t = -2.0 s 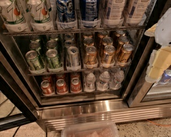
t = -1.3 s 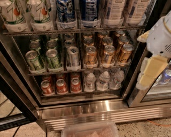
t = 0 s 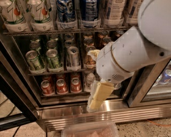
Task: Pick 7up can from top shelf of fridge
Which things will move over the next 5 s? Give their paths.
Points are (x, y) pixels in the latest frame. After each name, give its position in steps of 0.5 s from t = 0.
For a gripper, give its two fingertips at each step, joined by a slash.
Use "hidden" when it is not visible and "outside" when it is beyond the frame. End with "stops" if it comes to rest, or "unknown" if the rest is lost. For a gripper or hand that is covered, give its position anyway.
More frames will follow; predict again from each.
robot gripper with yellow fingers: (88, 53)/(90, 111) (82, 52)/(77, 112) (78, 45)/(64, 103) (75, 34)/(52, 89) (73, 32)/(45, 85) (53, 24)/(22, 75) (35, 20)/(4, 71) (21, 27)/(0, 60) (7, 38)/(2, 47) (9, 36)/(7, 40) (13, 30)/(11, 33)

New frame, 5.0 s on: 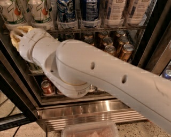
robot gripper with yellow fingers: (13, 30)/(11, 33) (9, 30)/(7, 33) (5, 29)/(2, 34) (4, 27)/(0, 38) (11, 21)/(0, 43) (15, 17)/(0, 44) (16, 15)/(0, 40) (14, 17)/(0, 30) (14, 16)/(0, 26) (17, 14)/(0, 25) (19, 11)/(0, 24)

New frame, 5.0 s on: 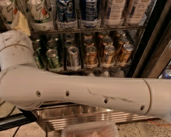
white and green 7up can: (12, 11) (12, 11) (12, 11) (12, 11) (12, 11) (11, 11) (10, 11) (11, 10) (14, 6) (15, 4) hidden
white and green 7up can: (21, 5) (21, 5) (21, 5) (21, 5) (21, 5) (21, 5) (21, 5) (21, 5) hidden hidden (14, 11)
robot gripper with yellow fingers: (19, 11)/(0, 24) (20, 10)/(0, 21) (20, 6)/(0, 17) (21, 3)/(0, 12) (22, 2)/(0, 10) (22, 2)/(0, 10) (20, 2)/(0, 10) (20, 2)/(0, 10) (22, 1)/(0, 8) (24, 0)/(0, 3) (37, 0)/(16, 5)

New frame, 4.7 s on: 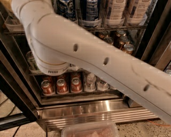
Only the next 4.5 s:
white and green 7up can: hidden (43, 4) (37, 23) (29, 45) (33, 48) (40, 51) (42, 53) (61, 56) (73, 60) (80, 63)
robot gripper with yellow fingers: (25, 0)/(1, 0) (43, 0)/(24, 7) (42, 16)/(27, 33) (34, 34)/(21, 58) (39, 38)/(26, 61) (46, 40)/(33, 64) (48, 42)/(35, 66) (69, 46)/(52, 69) (81, 49)/(61, 74) (90, 51)/(68, 77)

